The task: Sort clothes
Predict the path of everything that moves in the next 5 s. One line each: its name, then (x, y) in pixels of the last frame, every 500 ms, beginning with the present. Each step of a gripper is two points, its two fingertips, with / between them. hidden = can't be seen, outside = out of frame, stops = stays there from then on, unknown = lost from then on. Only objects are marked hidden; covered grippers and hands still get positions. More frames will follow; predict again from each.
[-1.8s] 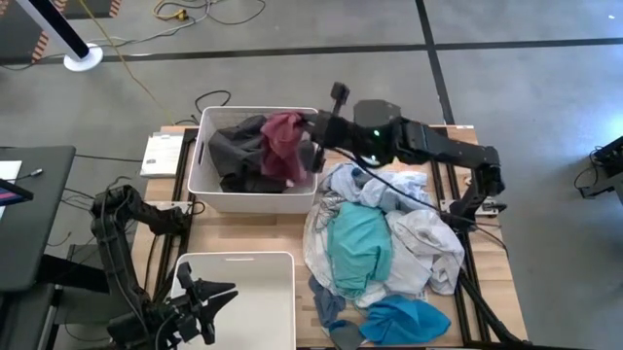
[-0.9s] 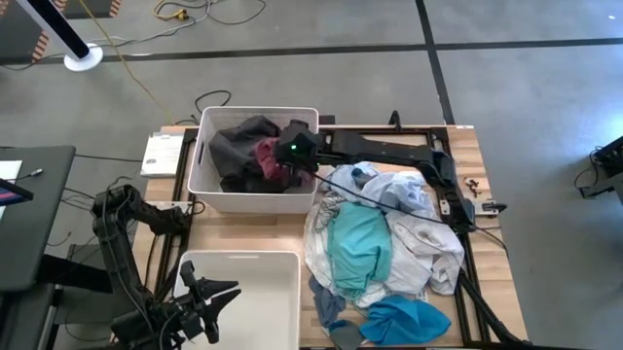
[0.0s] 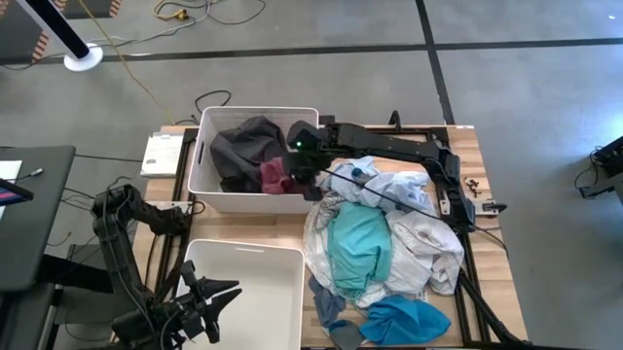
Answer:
robot's left gripper: (240, 284)/(242, 290) (243, 280)/(245, 286) (247, 274)/(250, 280) (250, 270)/(252, 276) stops
robot's right gripper: (292, 186)/(291, 180) (298, 192)/(293, 176) (278, 140)/(277, 124) (312, 167)/(307, 158) (344, 200)/(338, 191) (368, 235)/(363, 224) (377, 265)/(374, 247) (387, 280)/(385, 260) (401, 284)/(401, 264) (405, 286)/(408, 266) (404, 281)/(410, 263)

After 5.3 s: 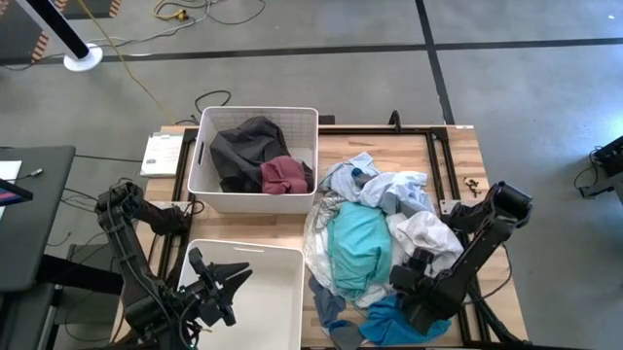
white garment: (421, 253) (419, 252) (413, 253) (393, 252) (370, 247) (352, 244) (356, 250) (359, 257) (362, 261) (357, 251) (346, 240)
turquoise shorts: (358, 247) (358, 247) (354, 247) (343, 248) (324, 249) (310, 250) stops
robot's left gripper: (250, 266)/(253, 272) (250, 266)/(253, 272) (251, 264)/(254, 269) (252, 249)/(259, 263) (262, 230)/(274, 249) (307, 244)/(311, 267) (337, 213)/(340, 241) (365, 237)/(354, 269) (363, 263)/(361, 266) (353, 240)/(352, 243) (334, 220)/(333, 224)
robot's right gripper: (399, 279)/(405, 262) (399, 266)/(400, 265) (399, 260)/(399, 260) (384, 257)/(384, 257) (372, 236)/(372, 236) (360, 229)/(360, 229) (355, 239)/(355, 239) (348, 253)/(348, 253) (348, 256)/(348, 252) (362, 266)/(364, 249) (377, 259)/(383, 234)

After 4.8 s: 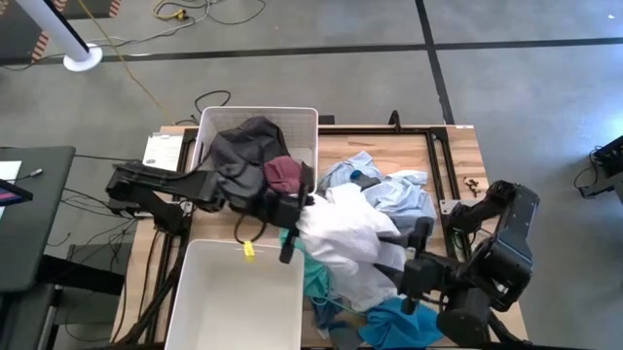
white garment: (350, 242) (339, 237) (334, 240) (328, 244) (323, 247) (306, 261) (288, 271) (270, 280) (262, 288) (256, 288) (254, 290)
robot's left gripper: (341, 224)/(340, 228) (330, 221)/(329, 226) (327, 222)/(326, 227) (324, 232)/(323, 236) (321, 240)/(320, 244) (303, 245)/(302, 249) (265, 267)/(264, 270) (258, 277)/(256, 281) (258, 278)/(257, 281) (255, 276)/(254, 280) (252, 279)/(246, 298)
robot's right gripper: (374, 262)/(379, 236) (371, 256)/(378, 233) (362, 260)/(369, 239) (355, 248)/(363, 228) (337, 235)/(337, 235) (308, 254)/(308, 254) (287, 257)/(287, 257) (270, 269)/(270, 269) (256, 277)/(256, 277) (252, 280)/(252, 280) (251, 285)/(251, 285)

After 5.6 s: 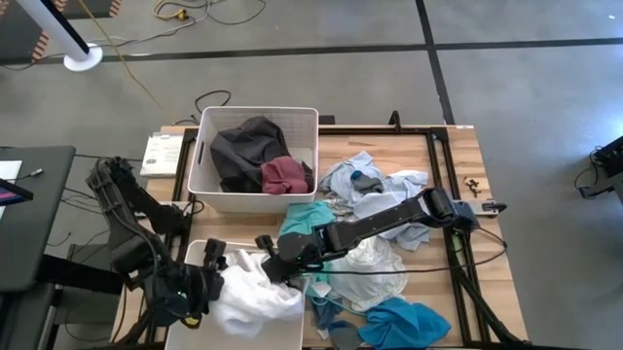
white garment: (252, 292) (253, 295) (257, 301) (262, 304) (262, 304) (258, 302) (253, 309) stops
robot's left gripper: (241, 275)/(234, 297) (240, 277)/(233, 298) (248, 271)/(242, 291) (253, 260)/(250, 280) (255, 250)/(253, 271) (236, 258)/(231, 281) (246, 293)/(237, 315) (254, 288)/(246, 307) (268, 283)/(262, 302) (272, 284)/(265, 304) (265, 285)/(255, 306)
robot's right gripper: (256, 288)/(254, 286) (258, 297)/(250, 283) (271, 304)/(262, 287) (278, 323)/(267, 306) (275, 326)/(264, 312) (272, 304)/(266, 294) (271, 296)/(266, 287) (290, 302)/(284, 292) (347, 271)/(344, 259) (371, 254)/(371, 242) (354, 238)/(355, 222)

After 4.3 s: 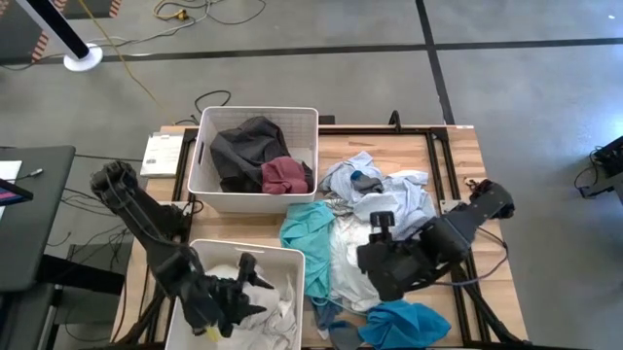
turquoise shorts: (309, 246) (309, 246) (309, 246) (308, 246) (307, 245) (307, 245) (310, 243) (323, 237) (325, 232) (323, 220) (316, 216)
robot's left gripper: (275, 288)/(268, 308) (268, 279)/(260, 300) (264, 288)/(253, 308) (264, 289)/(254, 308) (265, 286)/(255, 307) (267, 281)/(258, 302) (269, 277)/(260, 298) (276, 257)/(271, 279) (285, 238)/(283, 259) (288, 220)/(290, 245) (298, 217)/(302, 238)
robot's right gripper: (366, 261)/(365, 249) (366, 239)/(367, 226) (338, 243)/(335, 226) (323, 248)/(316, 235) (320, 250)/(313, 237) (317, 243)/(316, 242) (319, 238)/(319, 238) (331, 229)/(331, 229) (333, 223)/(333, 223) (335, 205)/(335, 205) (320, 205)/(320, 205)

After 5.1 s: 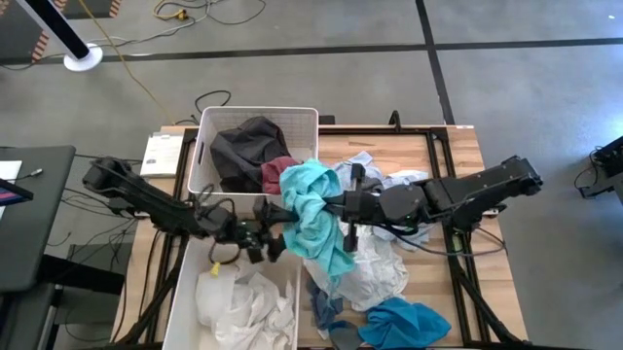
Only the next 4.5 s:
turquoise shorts: (315, 214) (318, 214) (319, 220) (318, 233) (312, 227) (292, 189) (266, 157) (253, 144) (253, 146) (256, 155)
robot's left gripper: (303, 216)/(308, 235) (318, 213)/(327, 227) (318, 214)/(325, 223) (319, 227)/(319, 227) (302, 203)/(302, 203) (266, 149)/(267, 150) (226, 99)/(226, 100) (210, 80)/(210, 80) (244, 104)/(245, 105) (249, 142)/(249, 142)
robot's right gripper: (316, 205)/(316, 205) (311, 210)/(311, 210) (313, 219)/(313, 218) (328, 237)/(328, 230) (348, 241)/(349, 228) (360, 241)/(361, 228) (364, 250)/(365, 236) (365, 252)/(366, 238) (366, 255)/(367, 242) (364, 256)/(365, 243)

